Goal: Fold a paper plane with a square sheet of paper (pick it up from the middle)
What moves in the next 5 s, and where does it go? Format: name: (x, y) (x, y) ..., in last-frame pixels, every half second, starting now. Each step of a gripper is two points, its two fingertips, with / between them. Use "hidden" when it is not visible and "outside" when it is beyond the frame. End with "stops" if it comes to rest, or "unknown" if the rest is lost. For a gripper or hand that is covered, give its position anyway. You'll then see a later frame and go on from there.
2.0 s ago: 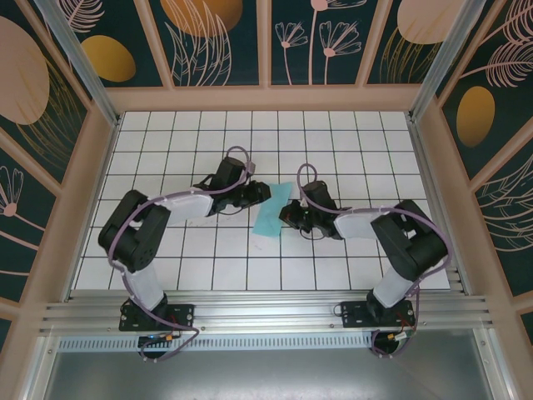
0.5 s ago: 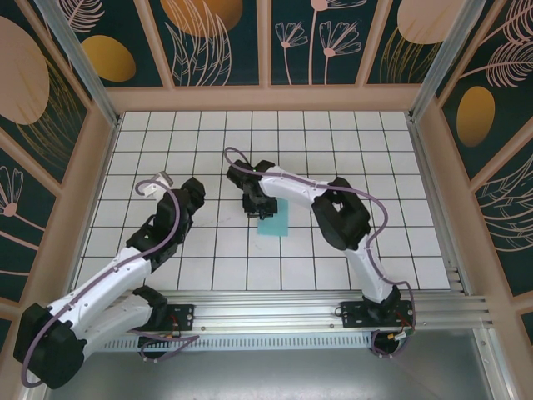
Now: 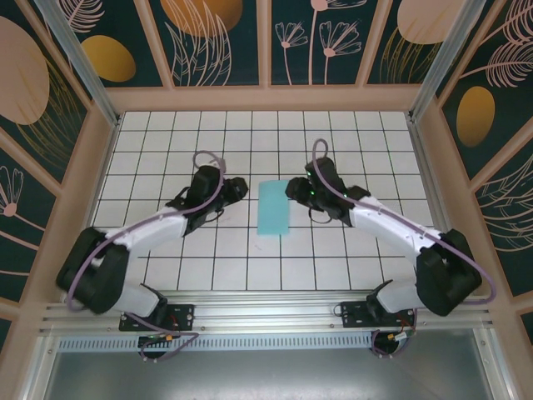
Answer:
robot's left gripper: (236, 188)/(244, 184) (262, 195)/(267, 193) (260, 199)/(265, 197) (260, 201)/(266, 199) (262, 201)/(268, 200) (260, 200)/(270, 202) (270, 230)/(283, 241) (267, 228)/(278, 240) (272, 225)/(277, 230) (275, 229)/(276, 230) (279, 231)/(280, 232)
robot's right gripper: (290, 189)/(302, 194) (289, 205)/(298, 211) (281, 203)/(289, 208) (280, 202)/(286, 206) (281, 204)/(283, 206) (283, 207)/(284, 208) (283, 208)/(284, 209) (283, 208)/(284, 209) (283, 209)/(284, 211) (284, 209)/(288, 212) (289, 193)/(292, 195)

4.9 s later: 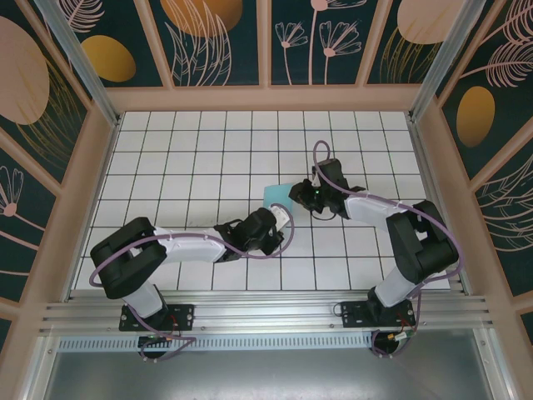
robot's left gripper: (279, 231)/(279, 231) (279, 232)/(280, 233) (276, 228)/(277, 228) (272, 223)/(273, 223) (271, 222)/(272, 222) stops
robot's right gripper: (290, 195)/(295, 198) (281, 195)/(282, 196) (282, 200)/(283, 200) stops

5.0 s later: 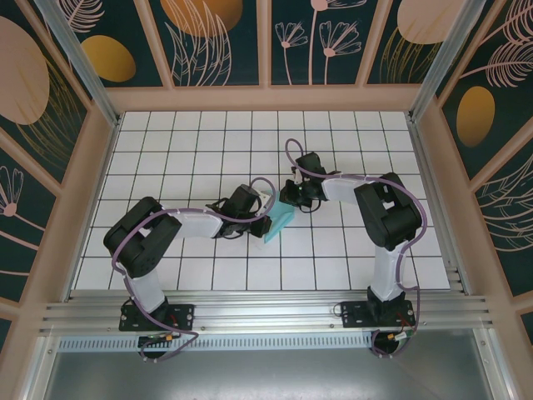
robot's right gripper: (282, 200)/(283, 201) (281, 199)/(284, 200) (290, 195)/(293, 196) (283, 214)/(284, 215) (281, 216)/(282, 217) (278, 217)/(279, 218) (277, 216)/(278, 217) (278, 218)/(280, 219) (278, 218)/(280, 218) (278, 220)/(279, 220) (279, 224)/(280, 225)

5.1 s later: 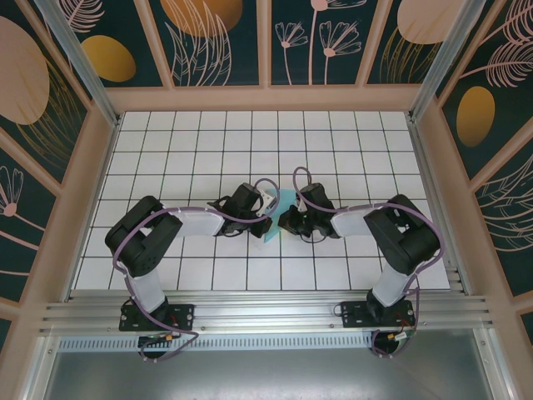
robot's left gripper: (268, 223)/(269, 224) (262, 211)/(271, 214) (277, 225)/(280, 224) (279, 228)/(282, 227) (273, 229)/(274, 229) (275, 229)/(275, 229) (270, 230)/(271, 230) (268, 230)/(269, 230) (275, 227)/(277, 227) (274, 233)/(276, 233) (271, 232)/(272, 232)

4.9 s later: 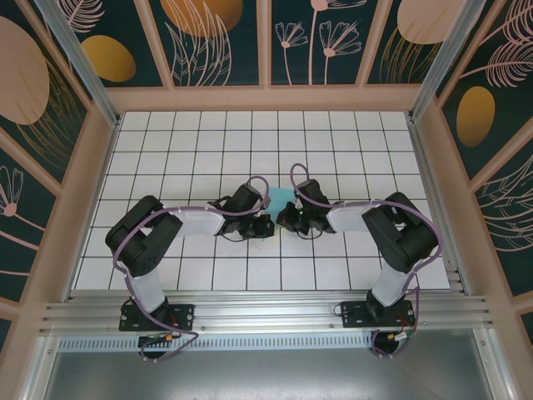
robot's left gripper: (272, 232)/(273, 232) (269, 232)/(271, 232) (266, 234)/(268, 234) (259, 239)/(260, 239) (261, 233)/(263, 233) (270, 229)/(271, 229) stops
robot's right gripper: (278, 222)/(279, 222) (278, 222)/(279, 222) (278, 222)/(278, 222) (278, 222)/(278, 222) (278, 222)/(278, 222) (277, 221)/(278, 221) (286, 206)/(287, 207) (278, 218)/(279, 219) (289, 209)/(290, 210) (293, 200)/(294, 201) (280, 214)/(281, 214)

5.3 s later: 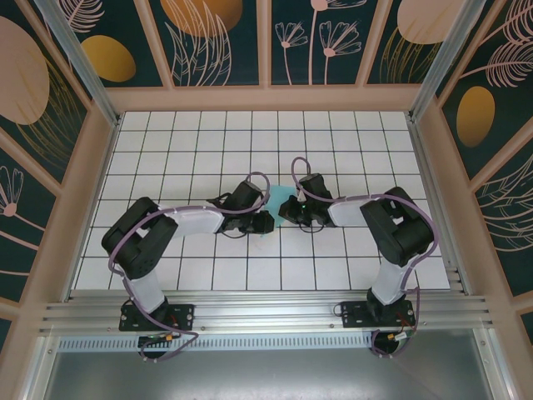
robot's left gripper: (268, 226)/(272, 226) (275, 227)/(278, 226) (269, 232)/(272, 231) (260, 235)/(262, 235) (262, 214)/(265, 213) (267, 209)/(271, 208) (265, 210)/(268, 209) (264, 211)/(268, 210) (255, 212)/(264, 211) (257, 221)/(268, 224) (260, 224)/(271, 228)
robot's right gripper: (280, 213)/(281, 214) (280, 213)/(281, 213) (280, 213)/(281, 214) (280, 213)/(281, 214) (279, 211)/(282, 212) (292, 202)/(300, 207) (284, 207)/(292, 212) (278, 205)/(282, 208) (277, 207)/(277, 208) (276, 209)/(277, 210) (274, 205)/(275, 205)

